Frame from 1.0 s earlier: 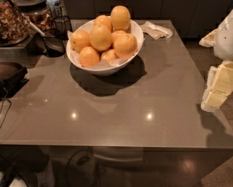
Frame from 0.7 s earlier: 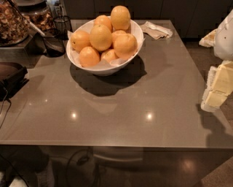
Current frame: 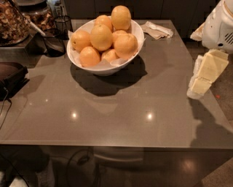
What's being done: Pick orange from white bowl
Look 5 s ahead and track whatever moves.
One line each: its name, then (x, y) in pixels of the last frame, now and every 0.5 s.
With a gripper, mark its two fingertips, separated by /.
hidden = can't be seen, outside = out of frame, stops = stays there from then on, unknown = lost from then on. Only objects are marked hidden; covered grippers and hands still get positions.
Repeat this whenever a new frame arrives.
robot gripper: (194, 96)/(191, 92) (183, 91)/(180, 87) (171, 83)/(169, 78) (157, 71)/(156, 66) (149, 62)/(148, 56) (140, 61)/(140, 54) (124, 58)/(126, 50) (121, 58)/(123, 48) (112, 56)/(115, 45) (106, 52)/(109, 39) (105, 47)/(108, 35)

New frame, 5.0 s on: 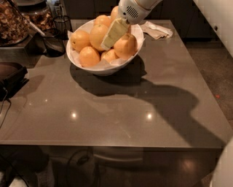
yellowish orange: (101, 37) (101, 37) (101, 37) (101, 37) (101, 37) (101, 37) (101, 37) (101, 37) (100, 35) (97, 35) (96, 35)
robot gripper: (105, 47)/(108, 35) (102, 45)/(106, 33) (100, 43)/(103, 30) (98, 45)/(101, 30) (96, 47)/(100, 32) (97, 49)/(101, 32) (98, 49)/(101, 33) (98, 49)/(101, 32) (97, 48)/(100, 31) (95, 49)/(98, 30) (93, 50)/(97, 30)

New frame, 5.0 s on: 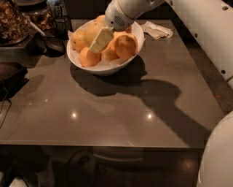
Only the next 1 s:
robot gripper: (93, 50)/(97, 30) (90, 51)/(95, 31) (91, 56)/(97, 34)

